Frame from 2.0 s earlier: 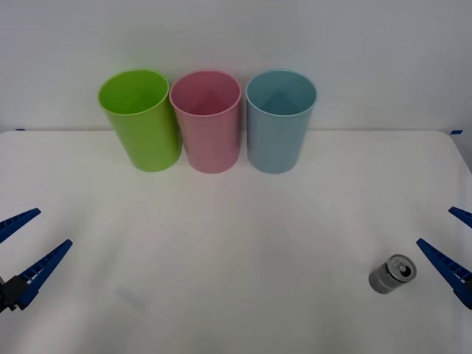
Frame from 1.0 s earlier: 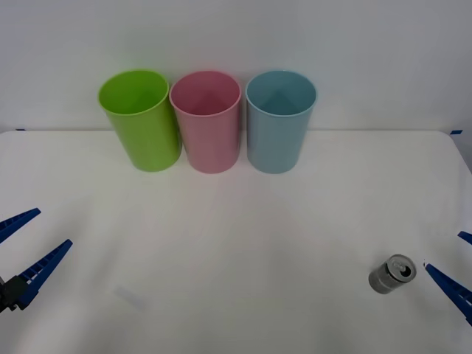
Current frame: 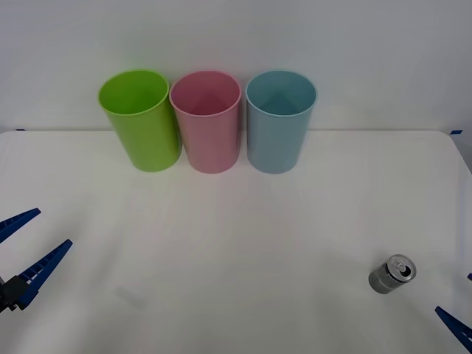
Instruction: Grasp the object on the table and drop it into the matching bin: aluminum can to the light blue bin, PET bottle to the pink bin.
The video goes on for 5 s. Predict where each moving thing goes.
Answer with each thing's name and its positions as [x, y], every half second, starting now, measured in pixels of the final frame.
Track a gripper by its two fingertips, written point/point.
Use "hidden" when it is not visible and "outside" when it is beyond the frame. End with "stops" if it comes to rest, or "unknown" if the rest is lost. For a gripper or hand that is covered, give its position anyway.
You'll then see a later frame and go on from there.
aluminum Pepsi can: [392, 274] [392, 274] [392, 274] [392, 274] [392, 274] [392, 274] [392, 274] [385, 273] [379, 264] [375, 251] [371, 222]
robot's right gripper: [442, 307]/[471, 276] [433, 317]/[462, 288] [411, 316]/[439, 287] [391, 303]/[420, 278] [373, 288]/[403, 265] [358, 280]/[388, 258] [352, 276]/[382, 254] [358, 271]/[376, 258] [365, 264]/[368, 262] [361, 250]/[363, 248] [355, 215]/[357, 213]

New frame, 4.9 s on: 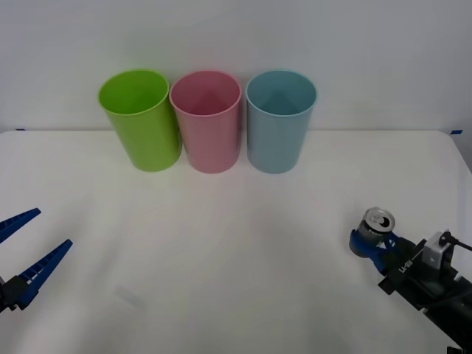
aluminum Pepsi can: [372, 232] [366, 192] [365, 145] [354, 103] [326, 75] [298, 57] [290, 53] [285, 51] hidden hidden hidden
robot's right gripper: [356, 226]/[359, 224] [349, 185]/[351, 183] [345, 138]/[348, 136] [337, 96]/[340, 95] [311, 69]/[314, 68] [285, 50]/[288, 50] [274, 45]/[277, 45] [268, 46]/[284, 43] [257, 47]/[297, 40] [266, 52]/[307, 42] [292, 77]/[332, 62]

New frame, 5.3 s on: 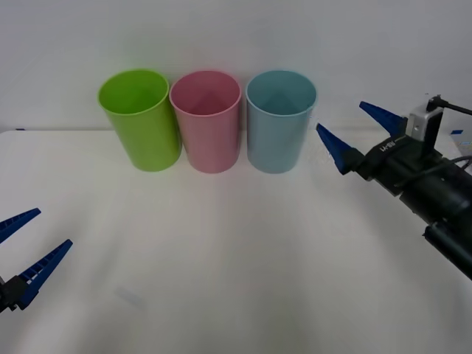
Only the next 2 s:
robot's right gripper: [316, 115]/[355, 96] [354, 174]/[393, 151] [385, 227]/[426, 197] [414, 263]/[457, 230] [424, 280]/[466, 246]

